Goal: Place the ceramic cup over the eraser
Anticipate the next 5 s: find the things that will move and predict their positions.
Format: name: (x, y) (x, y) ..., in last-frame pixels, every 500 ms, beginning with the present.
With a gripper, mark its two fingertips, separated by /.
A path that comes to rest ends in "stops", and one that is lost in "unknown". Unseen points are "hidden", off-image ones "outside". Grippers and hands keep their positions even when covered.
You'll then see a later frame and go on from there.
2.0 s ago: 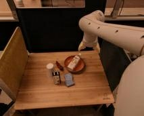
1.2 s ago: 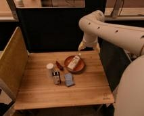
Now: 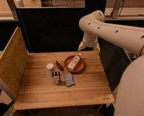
robot's right gripper: (81, 52)/(97, 53) (73, 51)/(90, 51) (60, 56)/(77, 52) (47, 63)/(62, 57) (47, 63)/(62, 57) (40, 68)/(55, 60) (41, 70)/(54, 62) (45, 70)/(58, 63) (46, 69)/(59, 64) (44, 70)/(57, 63) (45, 72)/(57, 65)

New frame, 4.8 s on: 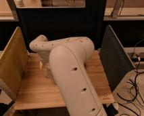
white ceramic cup: (51, 71) (51, 71) (49, 71) (48, 70) (50, 61) (56, 54) (61, 58) (61, 63) (57, 66) (56, 67) (56, 69)
robot's right gripper: (44, 71)/(56, 64) (46, 72)/(59, 66) (47, 71)/(53, 69) (48, 69)/(49, 69) (49, 59)/(50, 59) (55, 51)/(56, 50) (63, 54)/(64, 53) (61, 59)/(63, 59) (57, 63)/(58, 62) (56, 63)/(57, 63) (55, 66)/(57, 65)

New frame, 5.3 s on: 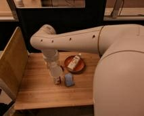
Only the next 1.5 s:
robot's right gripper: (56, 67)/(57, 66) (56, 68)/(57, 68) (52, 70)/(61, 67) (47, 70)/(64, 65)

